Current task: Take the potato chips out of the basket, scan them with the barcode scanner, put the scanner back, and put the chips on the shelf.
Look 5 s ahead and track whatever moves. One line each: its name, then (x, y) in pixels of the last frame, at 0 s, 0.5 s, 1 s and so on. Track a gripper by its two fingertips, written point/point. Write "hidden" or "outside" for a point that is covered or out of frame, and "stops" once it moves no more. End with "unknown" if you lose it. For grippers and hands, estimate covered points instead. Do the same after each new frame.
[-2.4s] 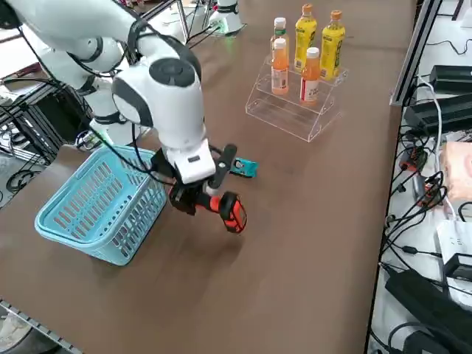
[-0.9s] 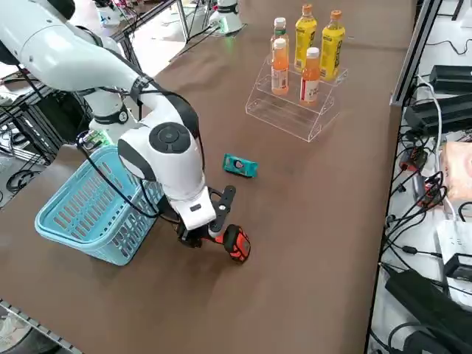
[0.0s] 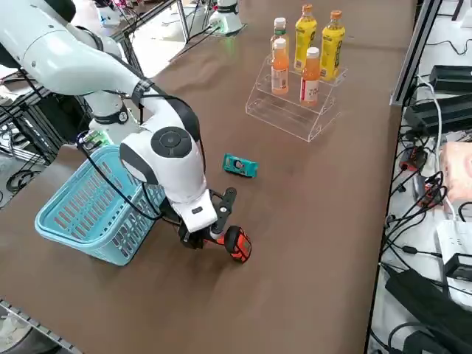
gripper: (200, 245)/(205, 233) (200, 245)/(206, 232) (199, 247)/(206, 231) (196, 251)/(208, 224) (195, 247)/(207, 219) (203, 220)/(216, 193) (227, 182)/(241, 161) (242, 161)/(256, 147) (251, 150)/(265, 140) stops

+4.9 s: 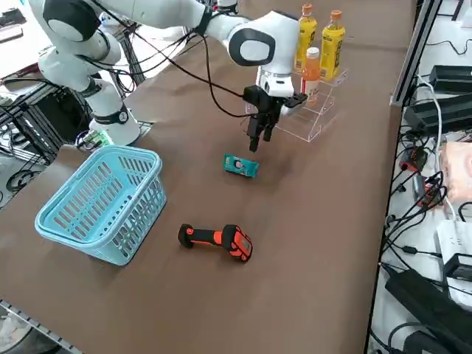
gripper: (253, 150)/(267, 141) (258, 153)/(271, 145) (252, 165)/(266, 157) (245, 161)/(259, 153) (238, 165)/(252, 157) (235, 165)/(250, 158) (233, 166)/(247, 159) (233, 167)/(244, 161) (232, 168)/(243, 163) (233, 169)/(241, 165) (235, 167)/(243, 163)

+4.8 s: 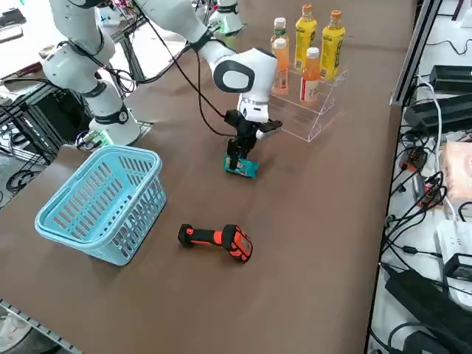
teal potato chip pack: (241, 166) (245, 162) (252, 142) (259, 123) (265, 112) (270, 109) (275, 107) (277, 106) (277, 108) (277, 110) (277, 112)
gripper: (233, 169)/(241, 165) (237, 165)/(245, 161) (242, 153)/(250, 149) (250, 127)/(258, 123) (263, 107)/(272, 102) (270, 105)/(279, 99) (271, 109)/(280, 103) (272, 111)/(280, 105) (272, 115)/(280, 109) stops

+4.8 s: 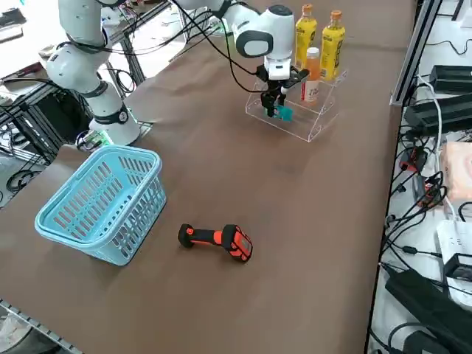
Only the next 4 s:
gripper: (271, 115)/(280, 109) (267, 119)/(282, 108) (267, 118)/(282, 107) (273, 105)/(288, 93) (268, 99)/(284, 86) (259, 94)/(274, 79) (238, 80)/(255, 62) (227, 58)/(245, 42) (222, 60)/(240, 43)

